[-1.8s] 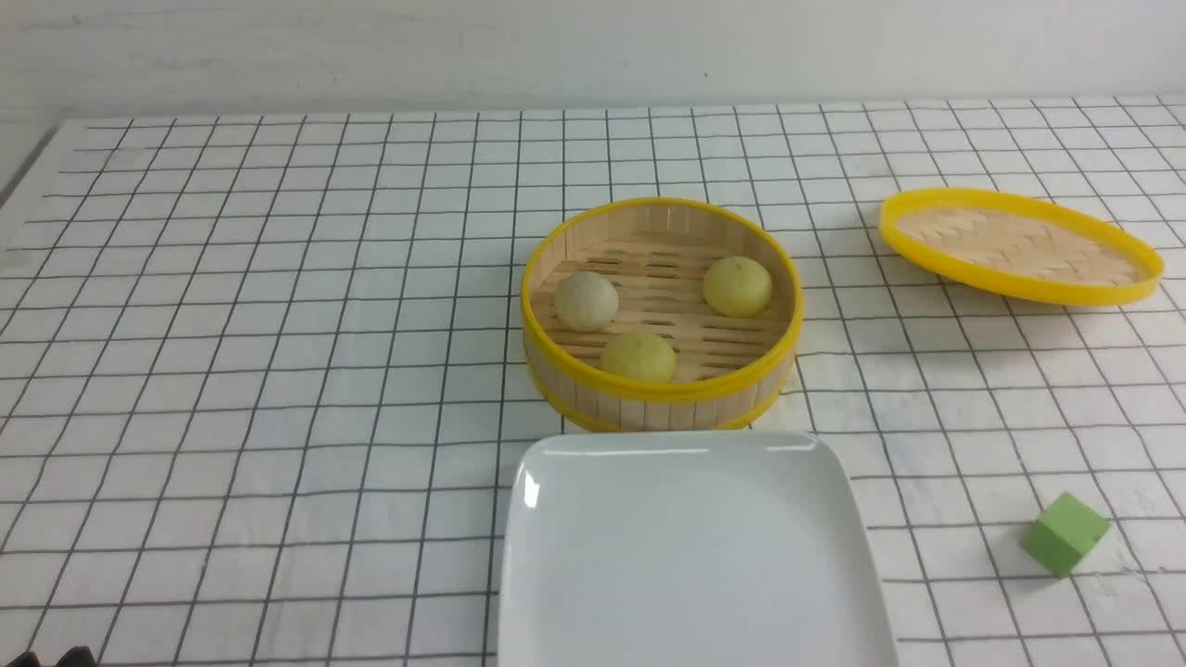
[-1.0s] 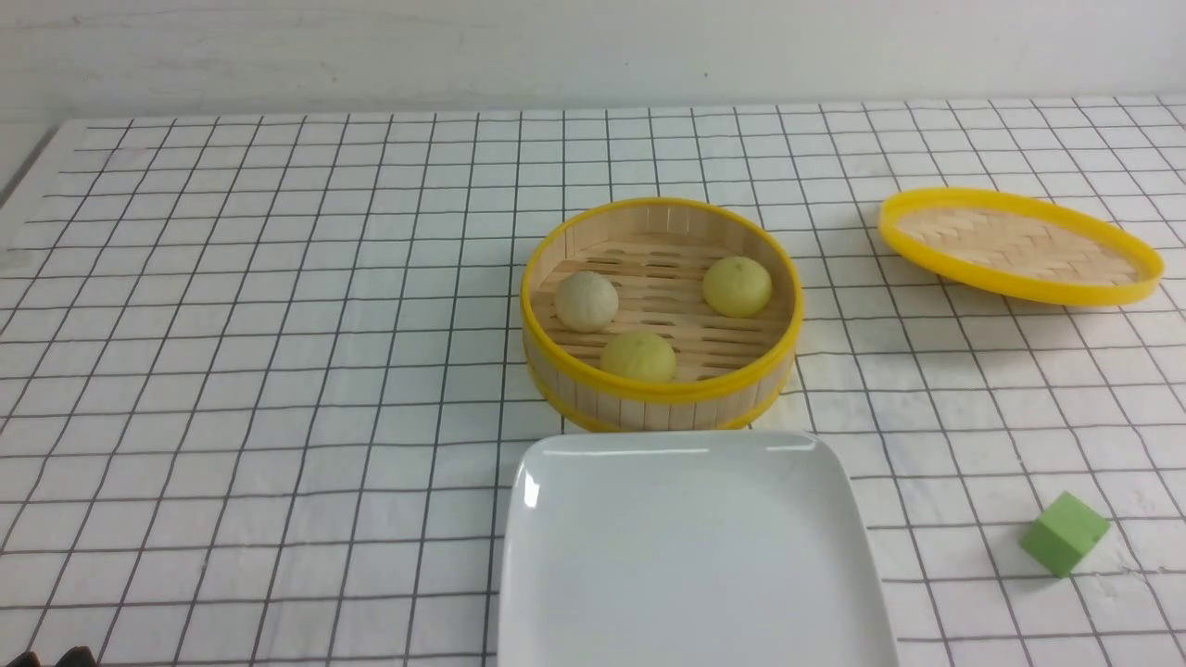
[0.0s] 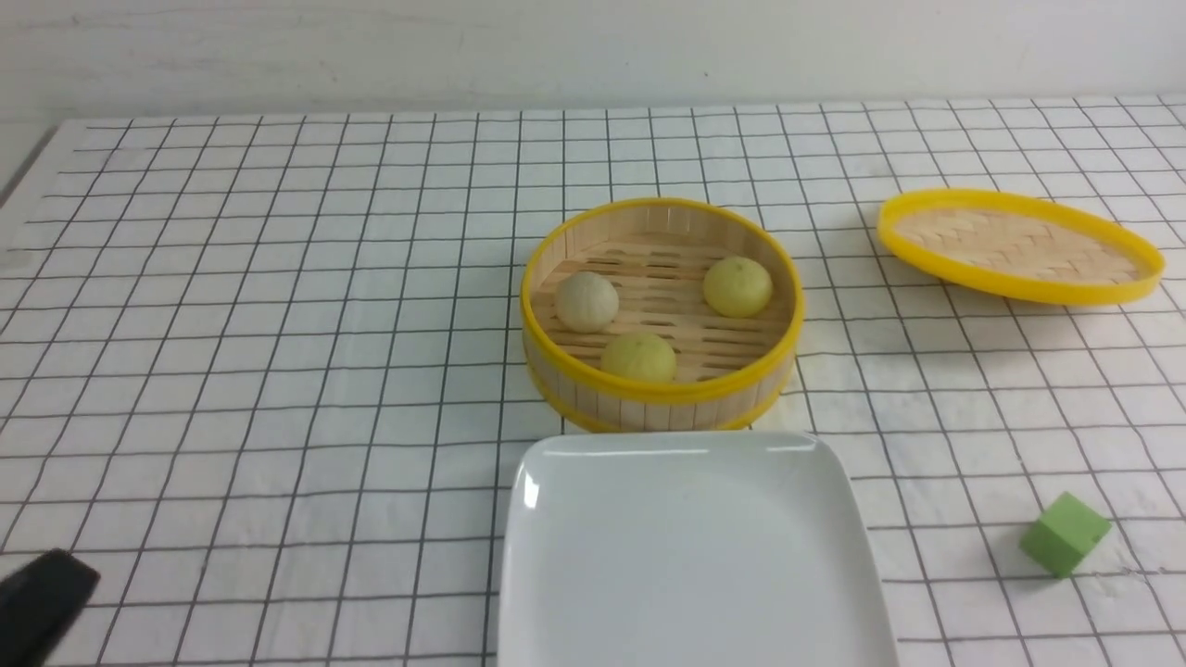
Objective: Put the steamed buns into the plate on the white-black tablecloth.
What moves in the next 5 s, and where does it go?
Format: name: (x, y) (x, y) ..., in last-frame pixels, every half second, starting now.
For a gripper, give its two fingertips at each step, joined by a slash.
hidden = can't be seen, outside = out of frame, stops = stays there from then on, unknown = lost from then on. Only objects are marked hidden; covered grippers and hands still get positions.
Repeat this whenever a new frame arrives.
yellow steamed bun: (738, 285) (738, 285) (738, 285) (748, 276) (758, 267) (762, 343) (763, 477) (762, 528) stops
robot's left gripper: (66, 593)/(75, 579) (136, 657)/(136, 656) (193, 626)/(203, 623) (178, 633)/(226, 617) (181, 630)/(230, 614) (182, 632)/(231, 616) (184, 597)/(233, 581) (197, 581)/(227, 572) (458, 482)/(462, 481) (633, 306)/(701, 310) (618, 352)/(663, 357)
robot's right gripper: outside outside (901, 360)/(920, 362) (719, 252)/(758, 238) (720, 273)/(735, 266) (830, 242)/(834, 240) (738, 501)/(772, 482) (924, 441)/(925, 439) outside outside outside

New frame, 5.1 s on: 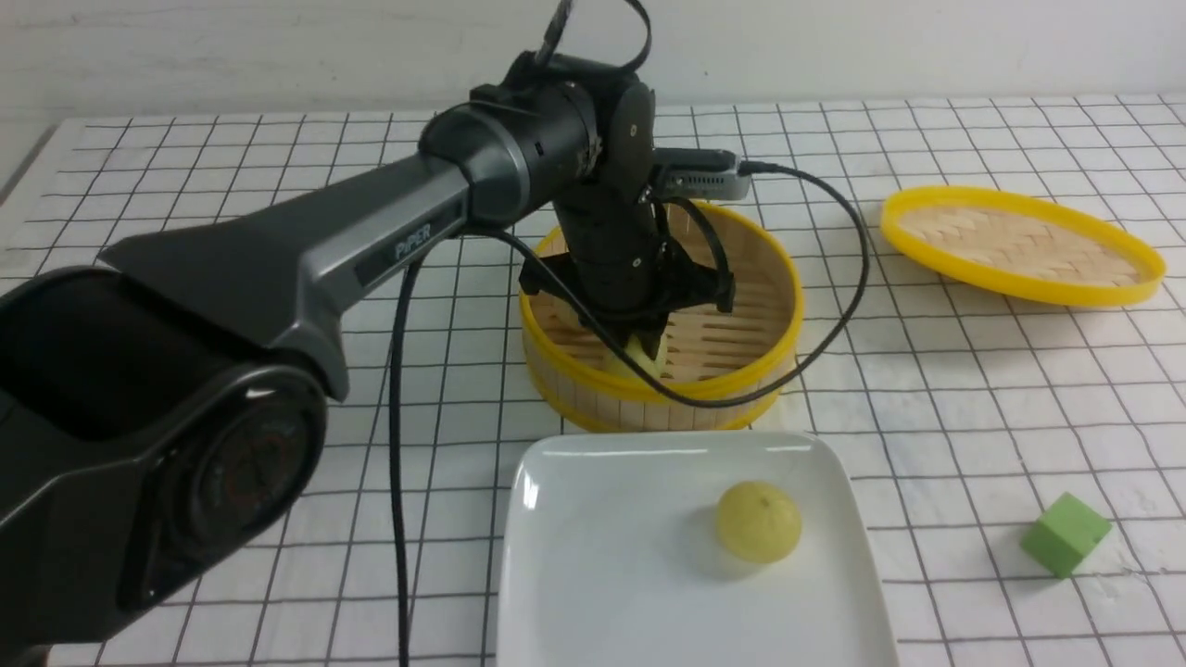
yellow steamed bun: (639, 361) (547, 69) (591, 502) (626, 522) (626, 522) (626, 522) (626, 522) hidden hidden (626, 522) (626, 522)
white steamed bun: hidden (586, 300) (586, 300) hidden (585, 287) (583, 219) (581, 151) (612, 316) (651, 539) (669, 628) (669, 628)
robot's left gripper: (634, 347)/(653, 349) (541, 59)/(545, 59) (572, 486)/(612, 491) (586, 371)/(640, 369) (581, 269)/(606, 267) (571, 291)/(618, 292) (591, 180)/(596, 181) (617, 555)/(625, 557) (626, 587)/(701, 601) (621, 487)/(671, 499) (631, 497)/(632, 497)

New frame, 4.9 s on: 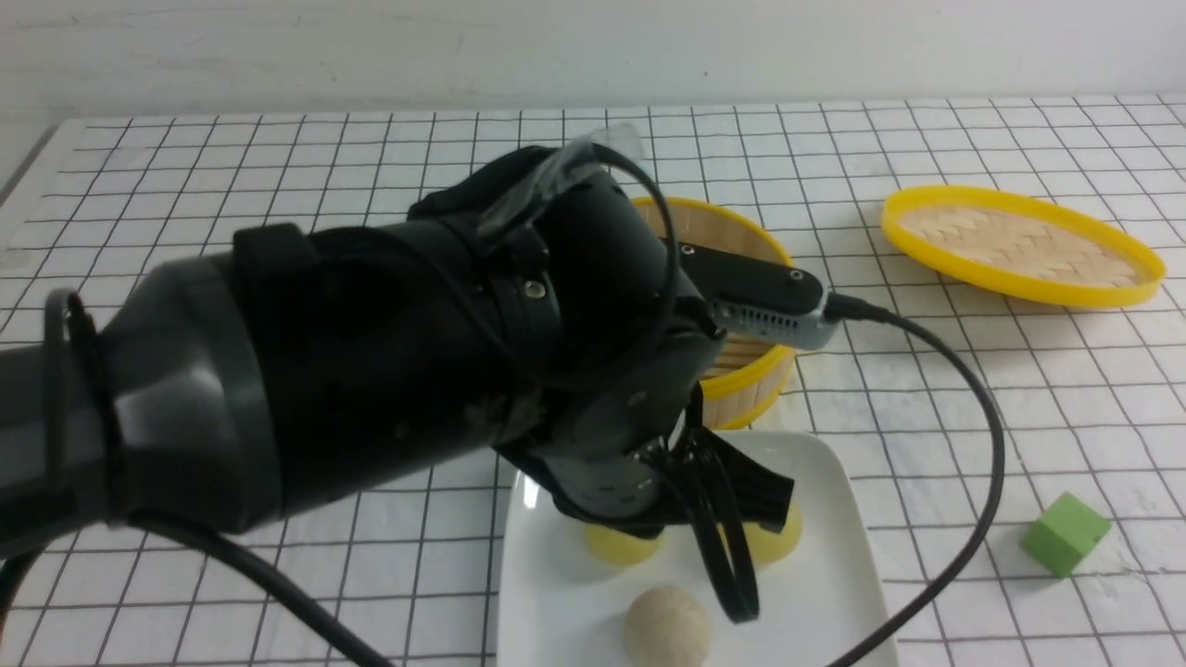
robot's left gripper: (631, 497)/(632, 497) (634, 495)/(635, 495) (542, 465)/(542, 465) (262, 214)/(262, 214) (117, 458)/(118, 458) (401, 622)/(403, 622) (393, 639)/(397, 640) (387, 628)/(393, 630) (230, 564)/(239, 568) (21, 654)/(36, 653) outside

